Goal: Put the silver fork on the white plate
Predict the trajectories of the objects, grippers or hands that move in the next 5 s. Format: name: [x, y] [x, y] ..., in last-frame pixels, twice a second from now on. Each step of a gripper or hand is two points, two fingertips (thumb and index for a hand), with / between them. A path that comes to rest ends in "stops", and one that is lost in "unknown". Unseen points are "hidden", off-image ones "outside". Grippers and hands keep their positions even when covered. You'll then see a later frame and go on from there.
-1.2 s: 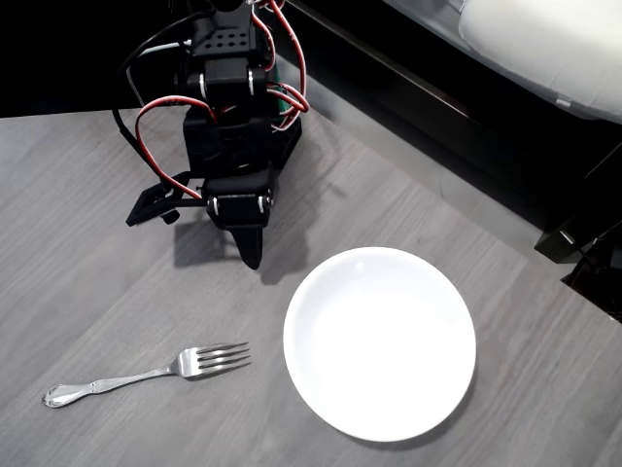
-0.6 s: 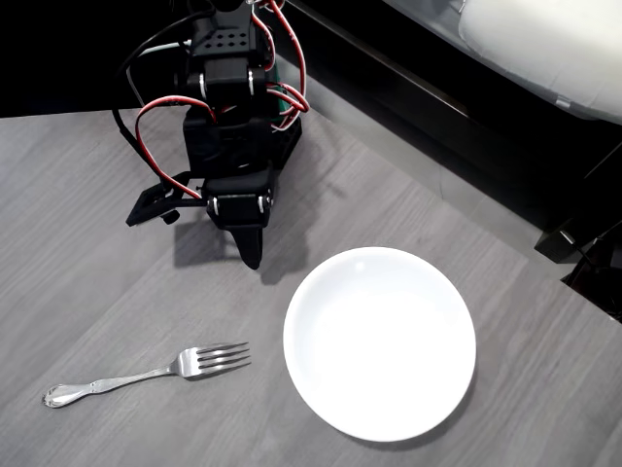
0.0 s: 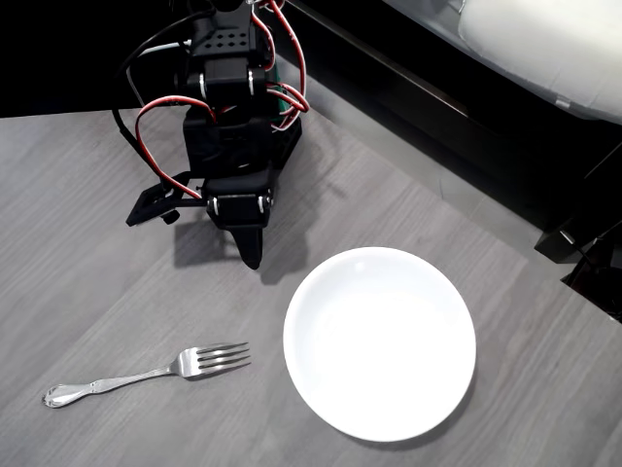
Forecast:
silver fork: [148, 375] [148, 375] [148, 375] [148, 375] [148, 375] [148, 375] [148, 375] [145, 377] [133, 375] [126, 372] [126, 372]
gripper: [254, 265]/[254, 265] [254, 265]/[254, 265] [251, 265]/[251, 265] [205, 265]/[205, 265] [172, 311]/[170, 344] [174, 336]/[178, 370] [182, 349]/[187, 383] [194, 356]/[200, 389] [194, 356]/[194, 357] [182, 358]/[185, 382] [172, 363]/[173, 375]

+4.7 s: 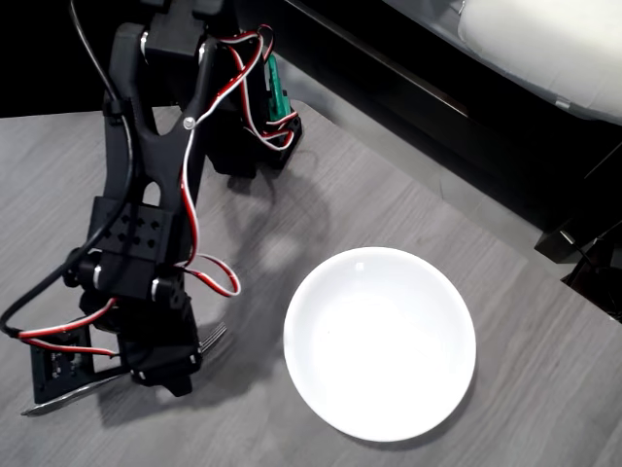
silver fork: [126, 372] [126, 371] [127, 369] [144, 365] [144, 365] [138, 372] [131, 381] [235, 371] [327, 369] [324, 360] [324, 360]
human hand: outside outside [87, 357]/[71, 379] [31, 247]/[12, 283] [9, 171]/[2, 188] [12, 149]/[2, 166] [21, 141]/[4, 163] [26, 134]/[5, 155] [28, 131]/[6, 151] [28, 131]/[6, 153] outside
gripper: [180, 362]/[183, 386] [162, 367]/[162, 376] [153, 357]/[153, 366] [168, 351]/[171, 372] [180, 333]/[187, 362] [185, 345]/[188, 359] [177, 349]/[181, 363] [282, 329]/[290, 341] [361, 324]/[373, 338] [322, 323]/[362, 373] [250, 290]/[250, 293]

